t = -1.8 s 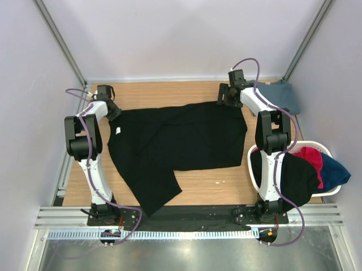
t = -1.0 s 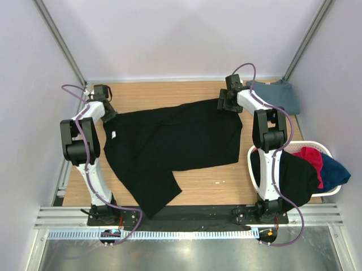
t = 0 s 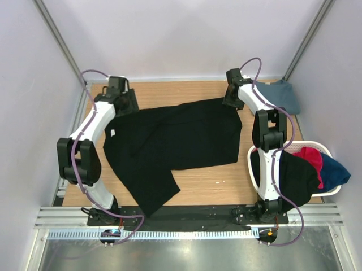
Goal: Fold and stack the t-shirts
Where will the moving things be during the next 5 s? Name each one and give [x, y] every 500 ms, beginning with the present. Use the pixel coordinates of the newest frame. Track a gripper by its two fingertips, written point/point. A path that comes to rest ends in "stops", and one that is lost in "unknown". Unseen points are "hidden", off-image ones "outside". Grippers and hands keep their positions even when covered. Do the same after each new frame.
robot's left gripper: [126, 114]/[137, 111] [137, 127]/[147, 125] [137, 129]/[147, 127] [135, 128]/[146, 126] [131, 126]/[142, 122] [124, 123]/[133, 119] [135, 123]/[142, 119] [139, 127]/[145, 124] [143, 127]/[144, 127] [151, 127]/[151, 127] [168, 140]/[168, 140]
robot's right gripper: [228, 107]/[237, 109] [231, 113]/[237, 114] [235, 114]/[238, 114] [233, 111]/[243, 112] [227, 97]/[242, 100] [223, 108]/[238, 111] stops

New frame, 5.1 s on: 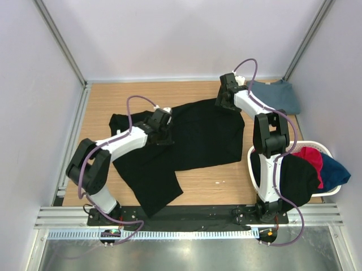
robot's left gripper: [172, 142]/[173, 142] [150, 135]/[165, 131] [123, 130]/[130, 123] [119, 126]/[122, 122] [118, 125]/[118, 125] [114, 126]/[114, 125] [111, 135]/[118, 126] [132, 158]/[136, 151] [137, 165]/[140, 159] stops
robot's right gripper: [221, 106]/[236, 109] [215, 108]/[230, 110] [192, 108]/[207, 106] [187, 108]/[202, 105] [188, 107]/[203, 104] [186, 112]/[201, 110] [183, 113]/[197, 111] [175, 132]/[188, 128] [171, 138]/[182, 135] [169, 140]/[178, 138] [167, 142]/[174, 140]

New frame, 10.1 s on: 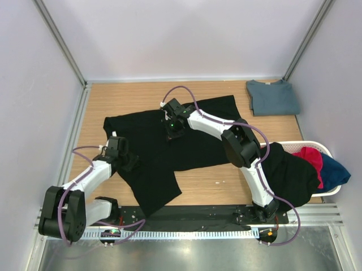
robot's left gripper: [138, 163]/[140, 160] [134, 155]/[136, 152] [135, 158]/[138, 155] [137, 157]/[137, 157] [136, 153]/[136, 153] [139, 156]/[139, 156] [140, 160]/[141, 160] [140, 161]/[141, 161] [136, 161]/[142, 155] [115, 132]/[123, 121] [118, 137]/[126, 128]
robot's right gripper: [168, 141]/[168, 141] [168, 141]/[168, 141] [168, 141]/[168, 141] [168, 141]/[168, 141] [170, 140]/[170, 140] [170, 138]/[171, 138] [173, 140]/[173, 139] [175, 139]/[175, 139] [176, 141]/[181, 140] [209, 97]/[221, 100] [229, 103]/[240, 108]

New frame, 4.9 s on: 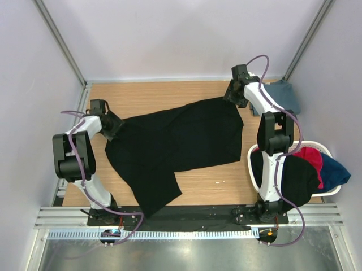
black t-shirt: [170, 146] [168, 144] [167, 143] [167, 144] [167, 144] [167, 144] [167, 143] [165, 134] [162, 122] stops
robot's left gripper: [118, 137]/[126, 127] [116, 132]/[124, 124] [115, 131]/[123, 123] [114, 130]/[122, 122] [112, 123]/[123, 114] [115, 153]/[128, 140] [120, 154]/[132, 144] [115, 142]/[124, 134] [113, 126]/[122, 117] [110, 143]/[120, 132] [124, 182]/[131, 173]
robot's right gripper: [227, 102]/[239, 107] [231, 113]/[240, 116] [235, 113]/[236, 114] [238, 115]/[239, 116] [233, 107]/[245, 110] [230, 117]/[245, 122] [213, 129]/[226, 132] [212, 119]/[225, 123] [209, 105]/[221, 109] [218, 108]/[232, 112] [214, 127]/[228, 129]

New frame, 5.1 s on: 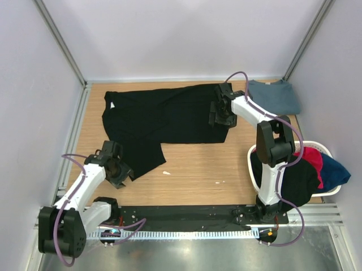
robot's left gripper: [125, 185]/[132, 176] [129, 182]/[133, 178] [132, 179]/[132, 179] [132, 177]/[133, 177] [131, 176]/[132, 176] [130, 175]/[130, 175] [130, 175]/[130, 175] [130, 175]/[130, 175] [130, 175]/[130, 175] [130, 175]/[130, 175] [127, 163]/[128, 162]
robot's right gripper: [213, 126]/[227, 128] [210, 126]/[225, 127] [211, 128]/[225, 129] [211, 131]/[224, 130] [213, 130]/[221, 129] [217, 129]/[217, 129] [211, 129]/[219, 129] [211, 127]/[219, 126] [209, 129]/[218, 128] [214, 130]/[214, 130] [224, 124]/[224, 124]

